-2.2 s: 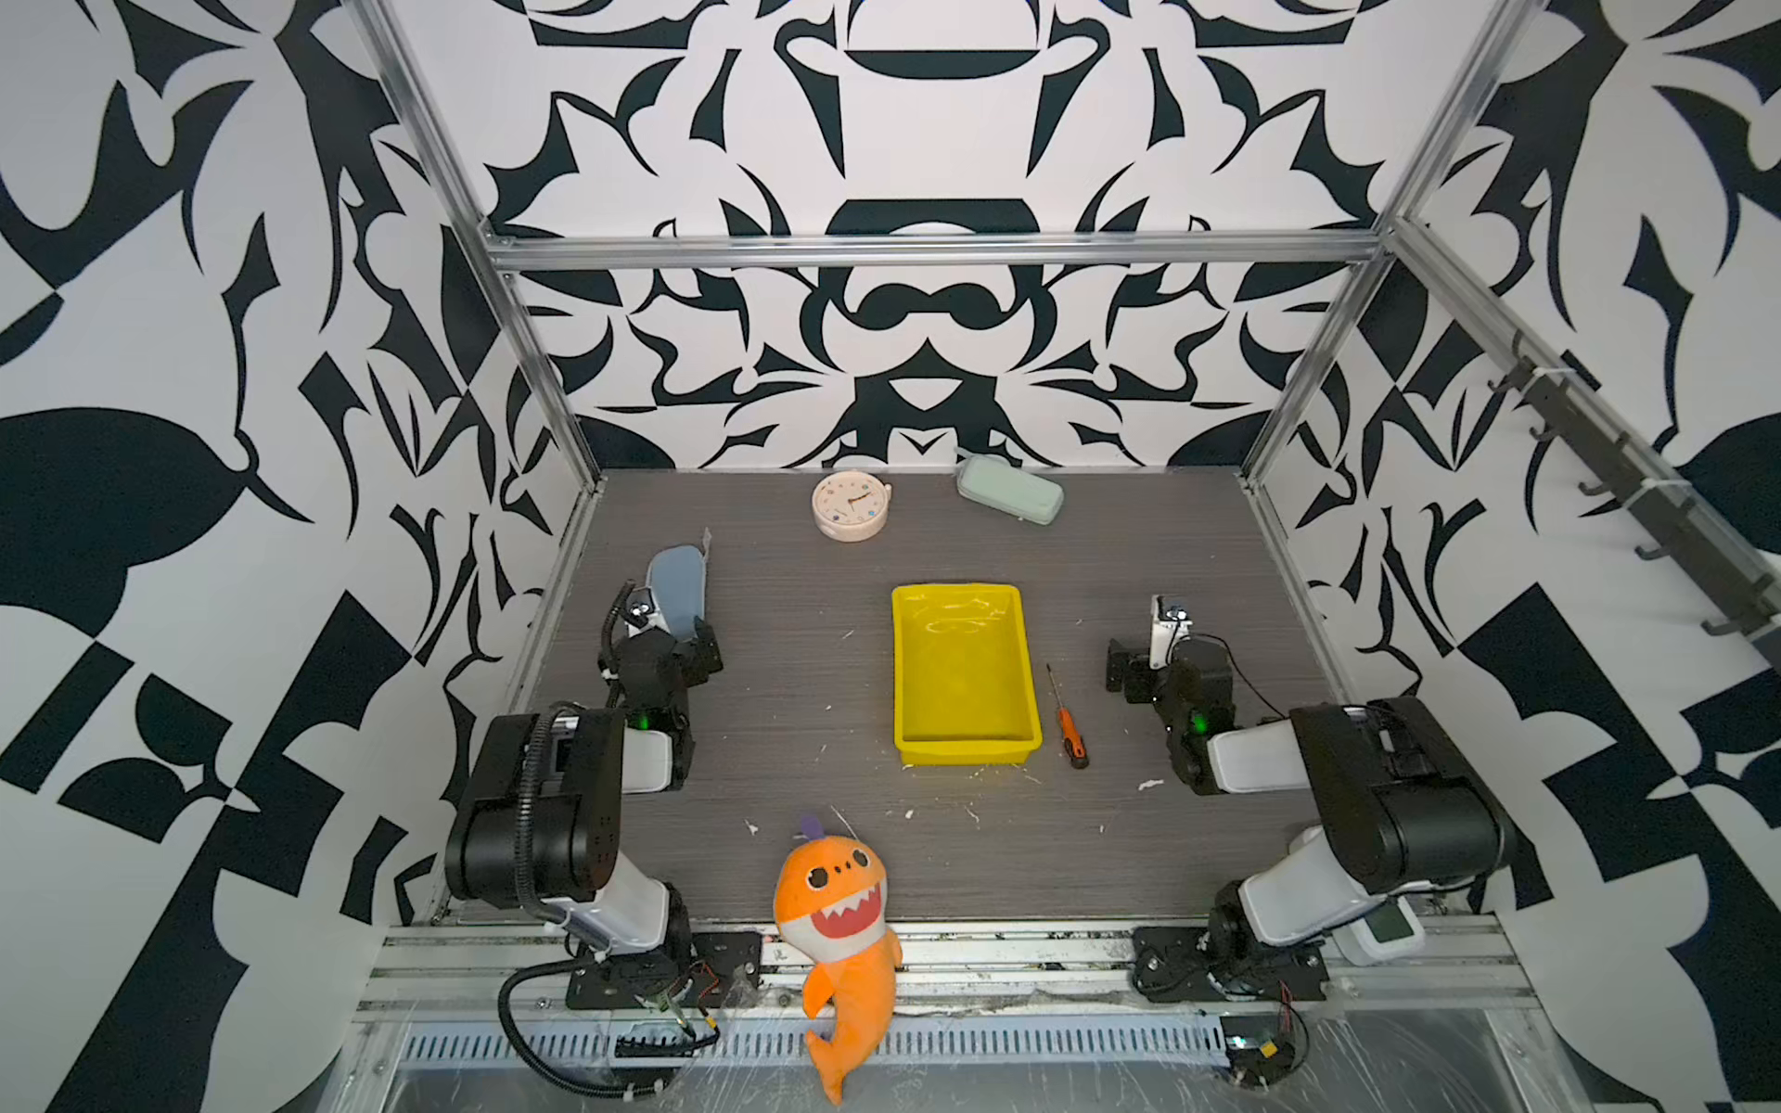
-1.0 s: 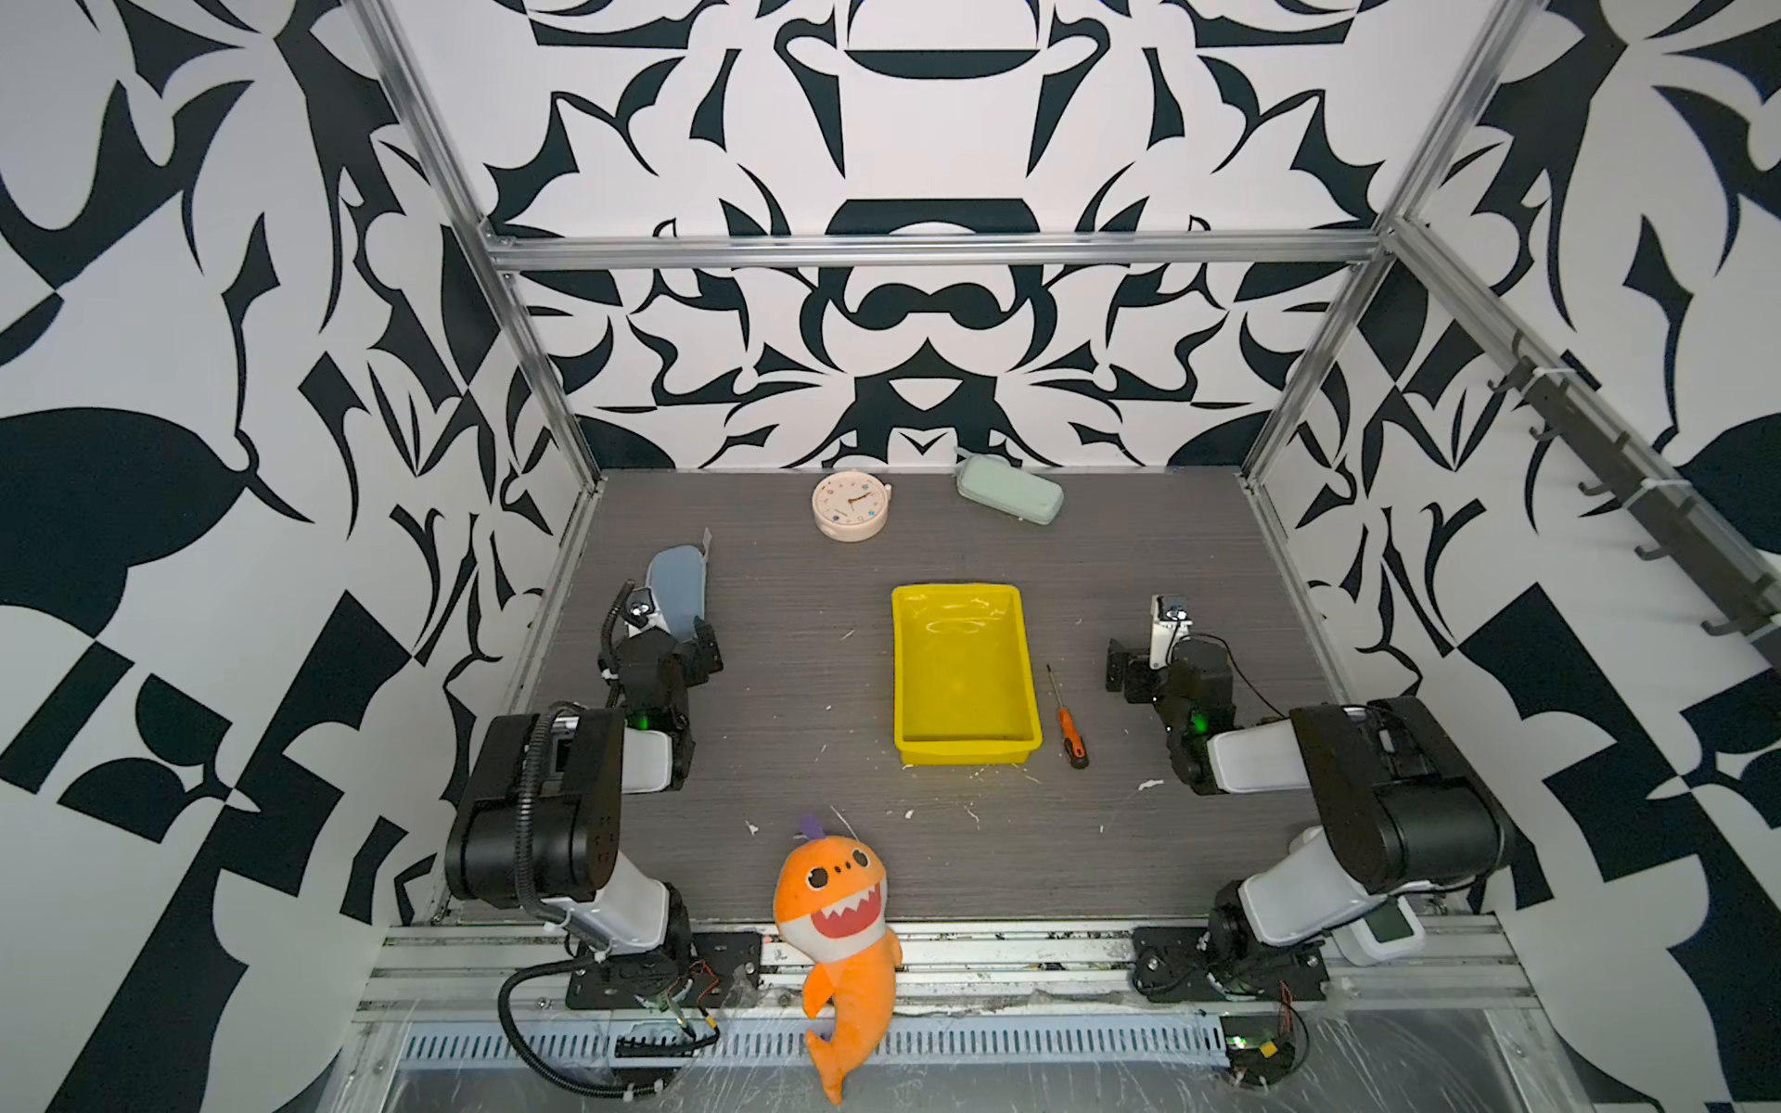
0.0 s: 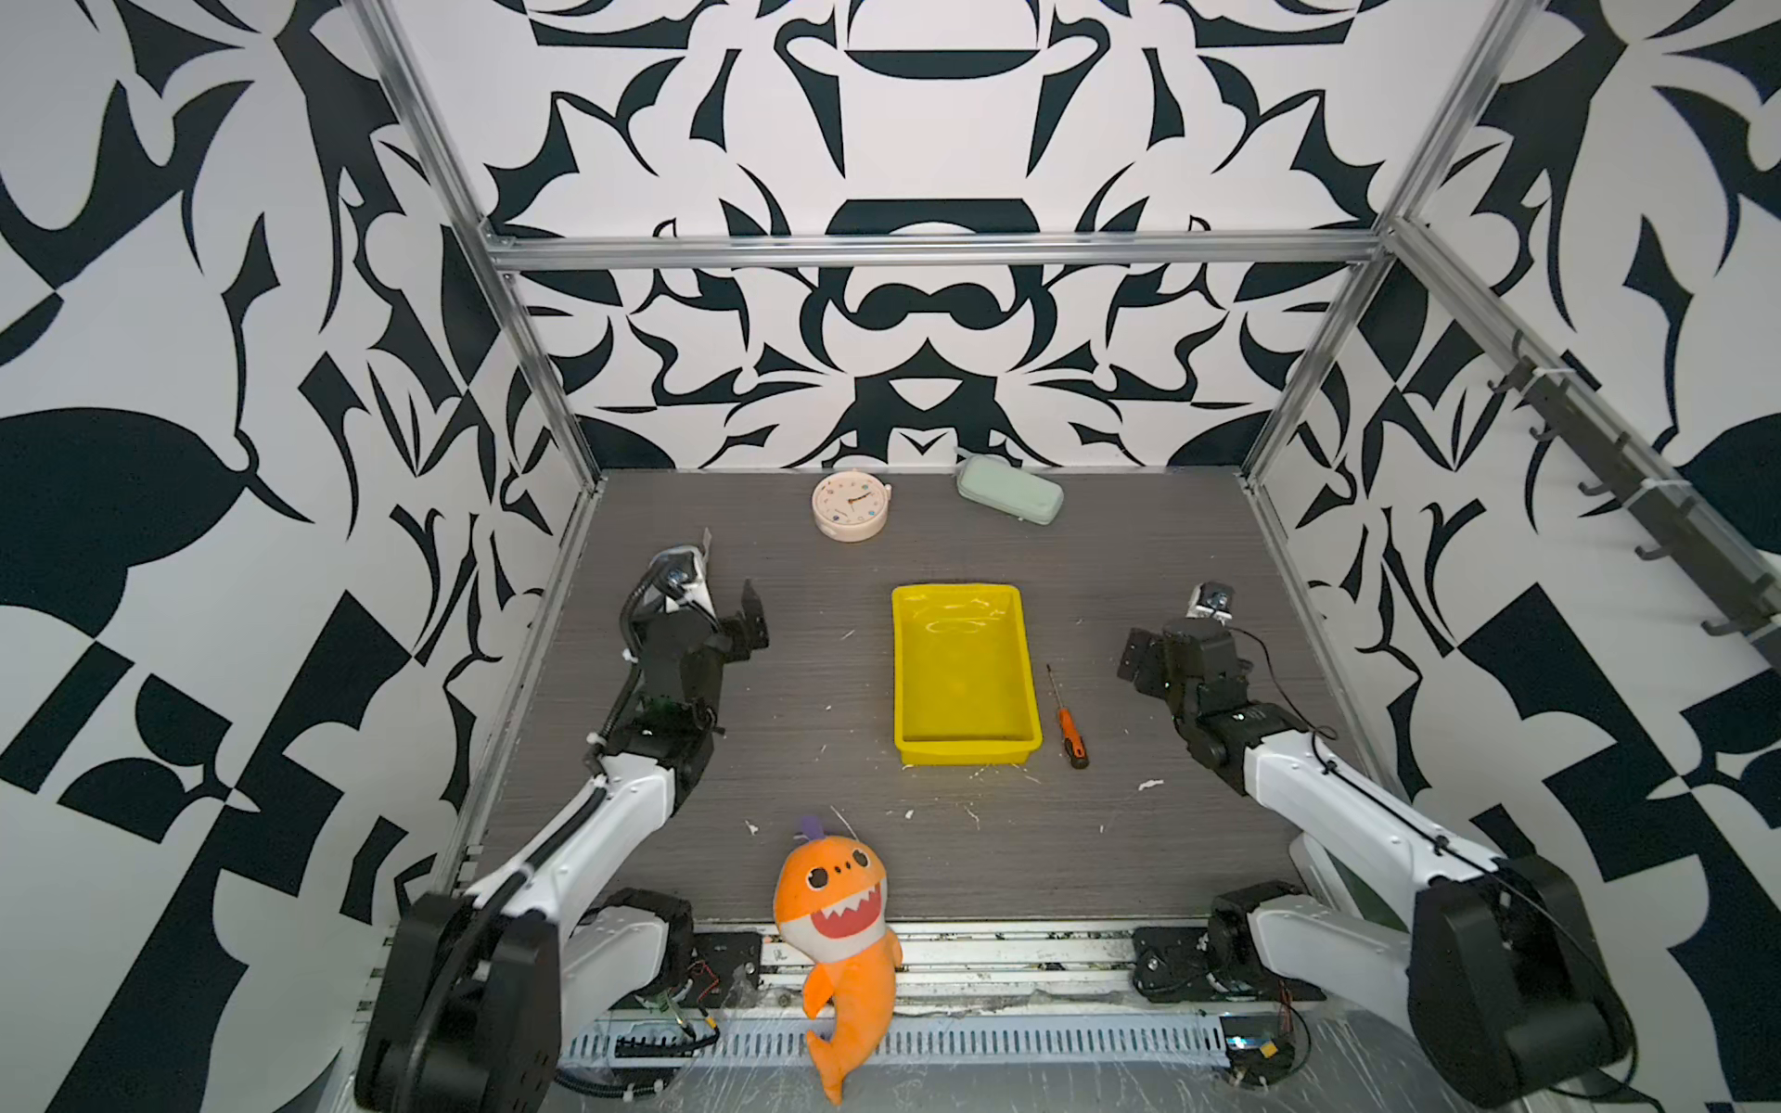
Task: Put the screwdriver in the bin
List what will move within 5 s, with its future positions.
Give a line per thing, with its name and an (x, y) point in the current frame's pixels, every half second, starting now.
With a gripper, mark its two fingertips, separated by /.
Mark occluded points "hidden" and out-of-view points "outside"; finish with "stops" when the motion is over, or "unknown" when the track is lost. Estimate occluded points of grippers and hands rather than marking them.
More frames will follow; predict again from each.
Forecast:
robot's left gripper: (670, 594)/(745, 584) (638, 709)/(707, 670) (620, 736)/(678, 685) stops
robot's right gripper: (1138, 637)/(1209, 660) (1141, 681)/(1202, 721) (1057, 693)/(1110, 716) (1073, 714)/(1105, 732) (1060, 714)/(1092, 729) (1050, 715)/(1079, 728) (1050, 705)/(1080, 719) (1042, 715)/(1071, 729) (1041, 717)/(1067, 731) (1056, 712)/(1076, 724) (1073, 716)/(1080, 720)

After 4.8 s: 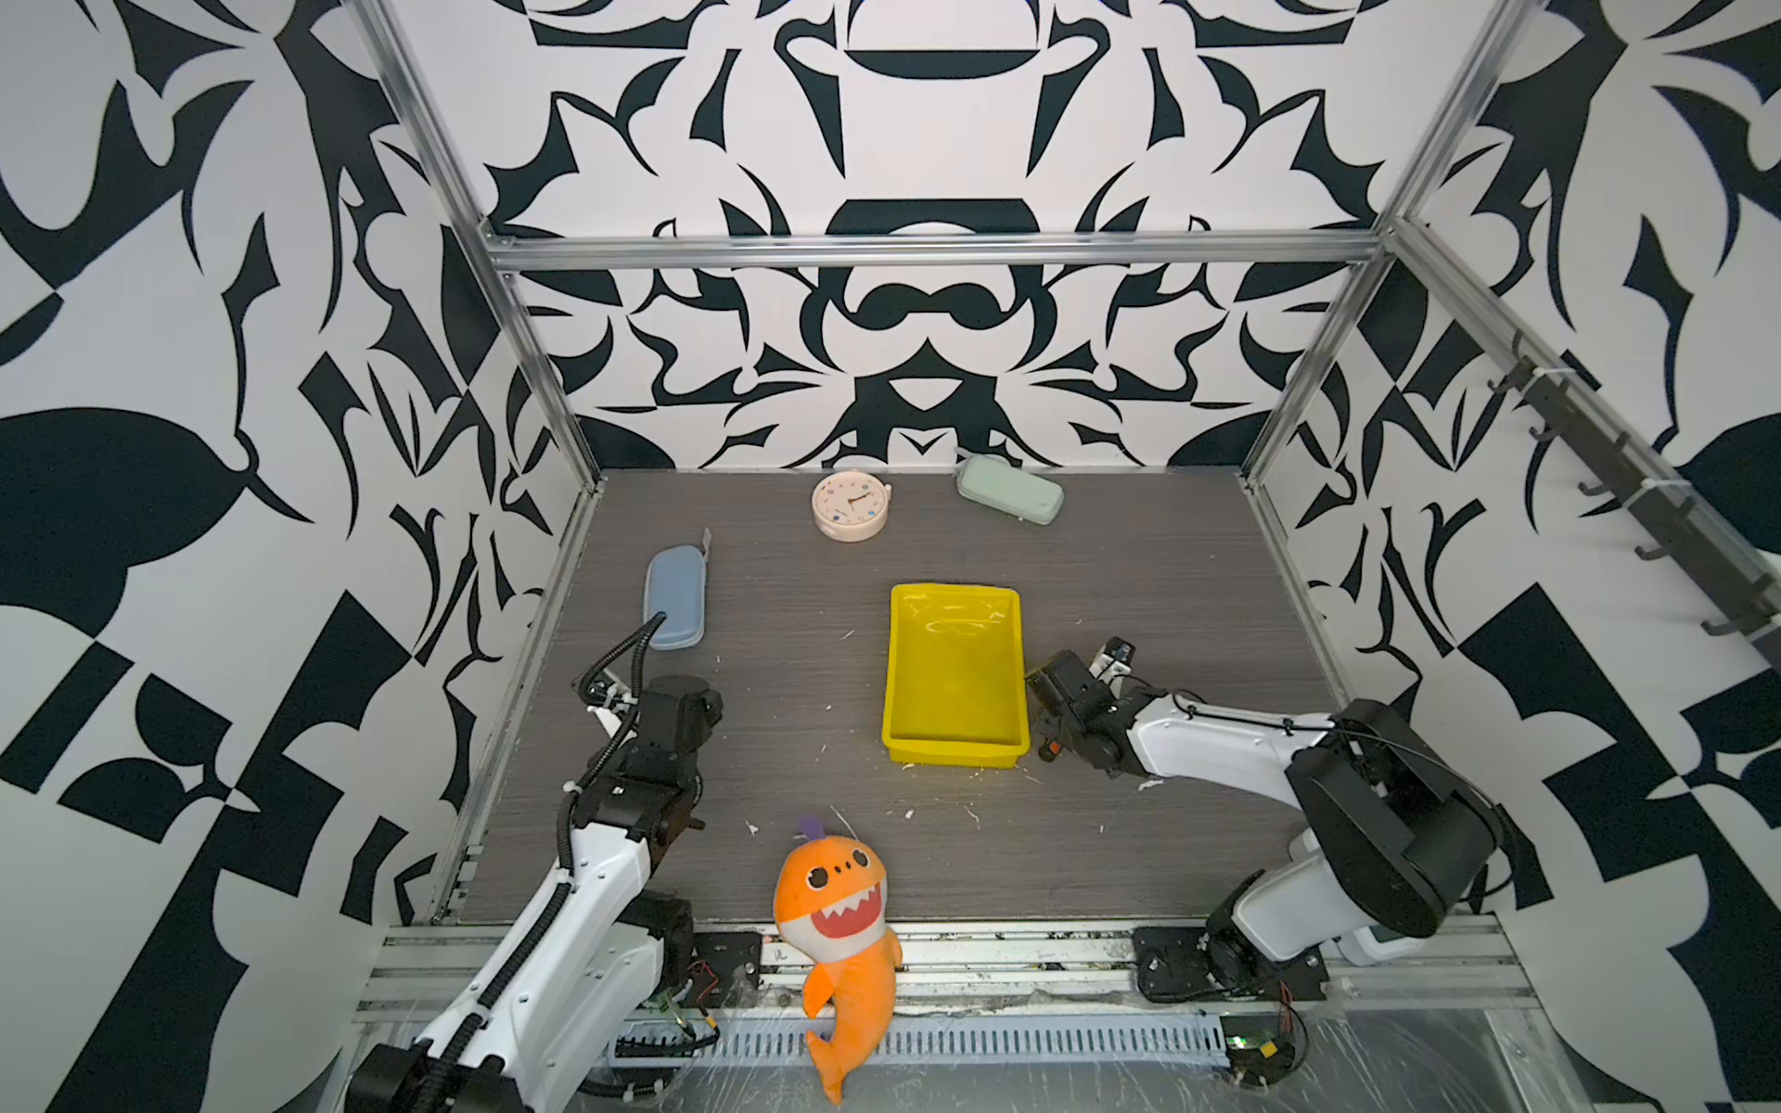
orange-handled screwdriver: (1060, 715) (1071, 712) hidden hidden hidden hidden hidden hidden (930, 698) stops
robot's left gripper: (622, 741)/(680, 689) (658, 707)/(711, 656) (716, 649)/(767, 609) (719, 657)/(764, 612) (733, 657)/(778, 613) stops
robot's right gripper: (1065, 714)/(1074, 719) (1083, 708)/(1090, 711) (1100, 708)/(1108, 710) (1003, 621)/(1010, 623) (935, 660)/(942, 662) (930, 688)/(937, 689) (928, 689)/(937, 690) (921, 682)/(943, 685) (940, 646)/(964, 648) (1122, 569)/(1173, 580) (1132, 624)/(1190, 621)

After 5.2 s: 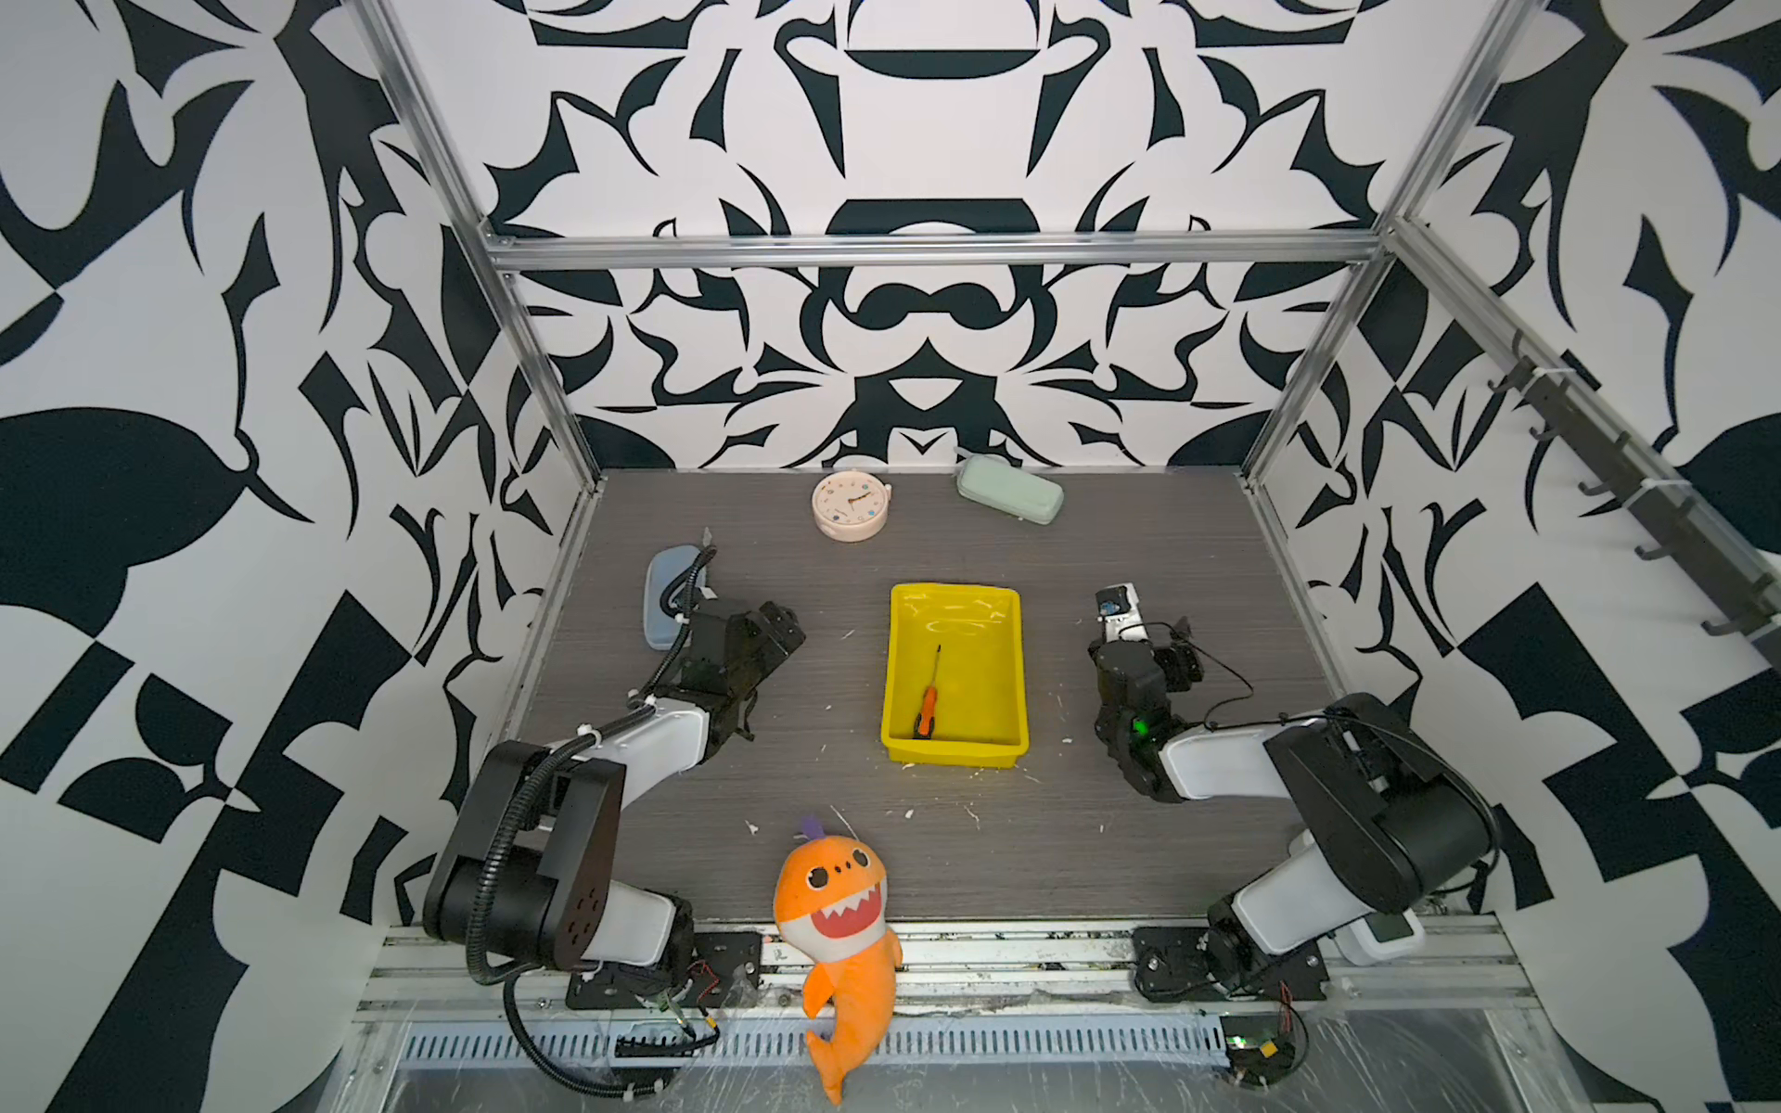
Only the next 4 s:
robot's left gripper: (746, 657)/(791, 614) (750, 655)/(795, 613) (757, 652)/(801, 610) (736, 649)/(788, 610) (615, 645)/(683, 614) (646, 620)/(716, 612) (634, 641)/(705, 625) stops
robot's right gripper: (1127, 627)/(1184, 621) (1136, 625)/(1199, 628) (1152, 629)/(1223, 641) stops

